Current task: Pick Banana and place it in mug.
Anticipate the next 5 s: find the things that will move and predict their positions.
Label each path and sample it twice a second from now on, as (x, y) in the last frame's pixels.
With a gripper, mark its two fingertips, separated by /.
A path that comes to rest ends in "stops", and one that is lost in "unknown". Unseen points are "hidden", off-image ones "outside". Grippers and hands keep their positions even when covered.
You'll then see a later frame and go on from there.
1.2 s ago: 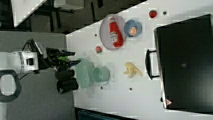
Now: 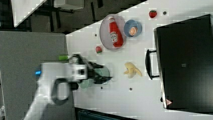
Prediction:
yellow peeled toy banana: (132, 70) (132, 70) (132, 70) (132, 69) (119, 68) (99, 67) (87, 70) (86, 75) (85, 78) (90, 77) (96, 76)
black robot gripper: (104, 67)/(112, 78) (119, 70)/(124, 74) (127, 71)/(130, 72) (129, 69)/(132, 70) (118, 68)/(120, 69) (97, 68)/(99, 68) (85, 71)/(87, 72) (84, 76)/(86, 76) (84, 79)/(86, 79) (84, 77)/(88, 79) (85, 74)/(91, 79)

